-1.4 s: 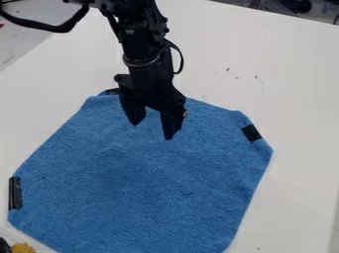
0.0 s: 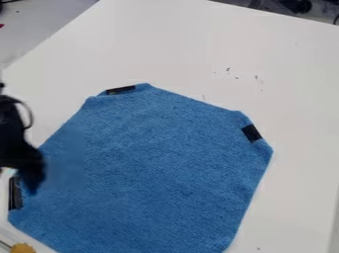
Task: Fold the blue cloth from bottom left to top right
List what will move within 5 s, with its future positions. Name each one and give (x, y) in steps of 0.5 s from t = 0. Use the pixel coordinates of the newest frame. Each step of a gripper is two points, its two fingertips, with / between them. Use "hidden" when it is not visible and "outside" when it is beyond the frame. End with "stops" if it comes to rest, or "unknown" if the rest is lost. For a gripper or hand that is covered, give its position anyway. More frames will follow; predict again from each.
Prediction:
blue cloth: (143, 177) (143, 177) (139, 176) (133, 175) (138, 173) (153, 171) (159, 169) (161, 168) (162, 168) (166, 168) (171, 167)
black robot gripper: (0, 180)/(33, 194) (0, 192)/(19, 206) (0, 193)/(13, 204) (0, 192)/(7, 196) (23, 173)/(29, 176) (79, 156)/(86, 159) (105, 148)/(111, 151) (113, 145)/(122, 150) (118, 144)/(137, 149) (134, 138)/(167, 144) (153, 126)/(188, 135)

